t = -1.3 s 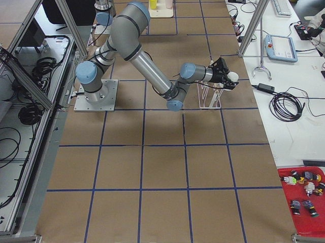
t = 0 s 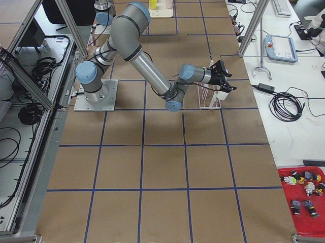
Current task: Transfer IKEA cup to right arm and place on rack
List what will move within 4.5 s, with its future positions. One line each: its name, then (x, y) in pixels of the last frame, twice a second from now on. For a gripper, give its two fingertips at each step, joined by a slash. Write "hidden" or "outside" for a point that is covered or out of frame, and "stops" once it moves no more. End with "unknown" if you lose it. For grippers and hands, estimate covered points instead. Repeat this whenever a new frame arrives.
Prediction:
robot's right gripper: (232, 77)/(236, 89) (235, 71)/(239, 84) (228, 62)/(230, 76) (199, 56)/(197, 70) (178, 36)/(178, 48) (170, 33)/(169, 43) (165, 35)/(164, 45) stops

